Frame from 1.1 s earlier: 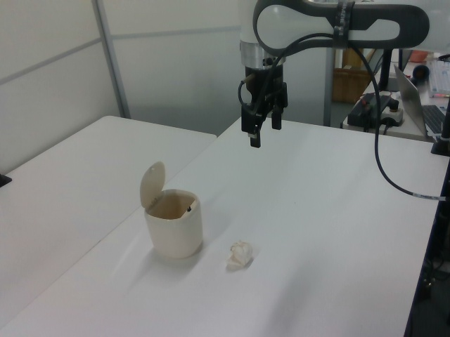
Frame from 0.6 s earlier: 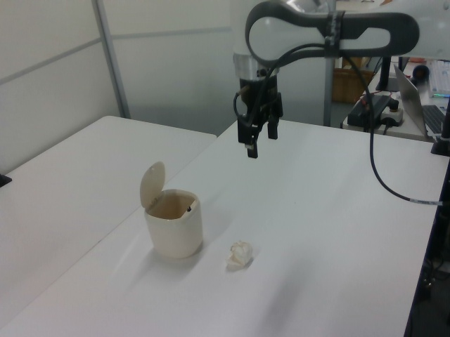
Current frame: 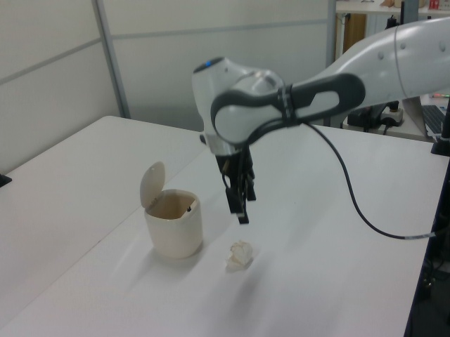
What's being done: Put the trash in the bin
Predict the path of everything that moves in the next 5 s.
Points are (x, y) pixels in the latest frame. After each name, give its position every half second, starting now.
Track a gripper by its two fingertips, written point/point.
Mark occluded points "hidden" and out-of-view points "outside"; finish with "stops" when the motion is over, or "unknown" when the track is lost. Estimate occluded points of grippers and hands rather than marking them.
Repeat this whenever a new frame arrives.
crumpled white paper ball: (240, 255) (240, 255) (240, 255) (226, 236) (205, 205) hidden hidden hidden hidden hidden hidden
gripper: (252, 200)/(245, 221) (249, 230)/(242, 254) (248, 248)/(243, 266) (235, 236)/(231, 247) (193, 193)/(187, 202) (187, 189)/(170, 207) (219, 171)/(197, 191) (255, 136)/(234, 156) (269, 133)/(250, 153) (269, 133)/(250, 153) (270, 130)/(250, 148)

